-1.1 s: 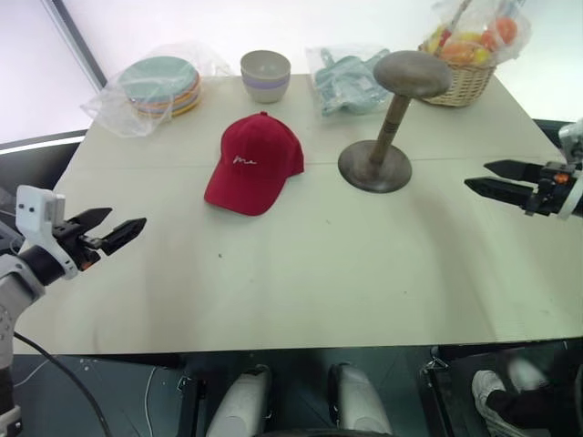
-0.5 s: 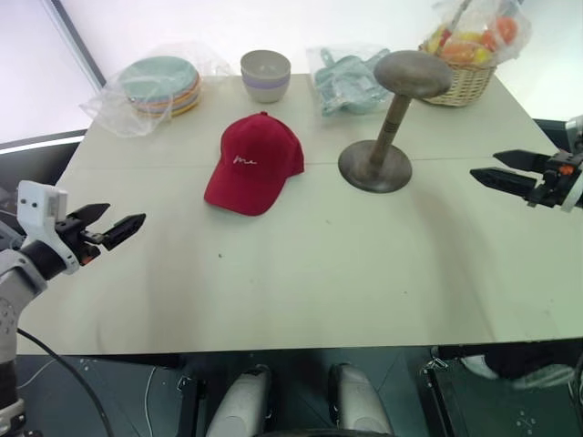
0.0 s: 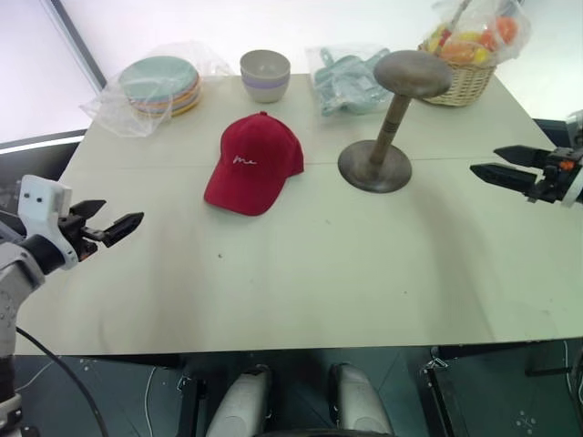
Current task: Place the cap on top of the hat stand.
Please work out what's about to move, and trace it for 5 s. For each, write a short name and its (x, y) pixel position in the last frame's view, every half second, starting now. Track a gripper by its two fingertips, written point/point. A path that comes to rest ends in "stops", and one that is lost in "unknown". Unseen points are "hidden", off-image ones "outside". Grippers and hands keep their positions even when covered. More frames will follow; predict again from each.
red baseball cap: (255, 163) (255, 163) (255, 163) (255, 163) (258, 160) (285, 137) (340, 90) (396, 44) (416, 76) (421, 106) (418, 113)
left gripper: (107, 201)/(144, 213) (144, 193)/(167, 218) (191, 187)/(194, 225) (222, 179)/(220, 212) (247, 178)/(242, 199) (279, 160)/(276, 166) (342, 111)/(340, 118) (406, 62)/(404, 71) (435, 100)/(432, 108) (448, 136)/(444, 144) (448, 140)/(444, 148)
right gripper: (493, 151)/(470, 167) (454, 151)/(438, 170) (415, 150)/(405, 173) (423, 149)/(409, 171) (426, 143)/(408, 166) (448, 125)/(425, 148) (501, 88)/(469, 111) (554, 50)/(512, 74) (575, 53)/(535, 75) (581, 66)/(551, 86) outside

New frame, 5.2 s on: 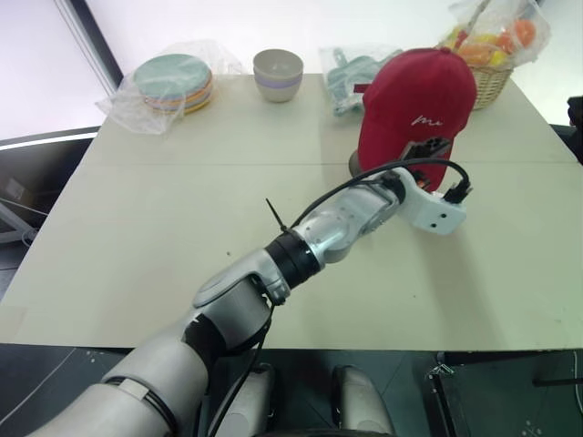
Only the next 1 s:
left gripper: (448, 142)/(444, 150) (461, 163)/(444, 181) (424, 69)/(439, 111)

